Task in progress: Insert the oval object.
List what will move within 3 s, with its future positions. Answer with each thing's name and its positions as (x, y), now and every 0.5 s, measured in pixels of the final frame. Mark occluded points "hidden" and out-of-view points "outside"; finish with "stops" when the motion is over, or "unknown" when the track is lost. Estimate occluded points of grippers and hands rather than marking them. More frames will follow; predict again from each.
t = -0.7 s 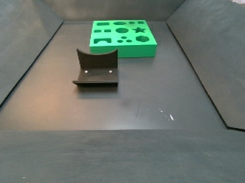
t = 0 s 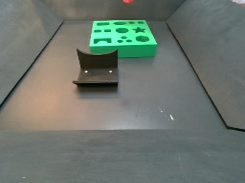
red oval peg: (128, 1) (123, 4) (123, 8) (123, 10) (123, 11) (121, 12) (118, 13)

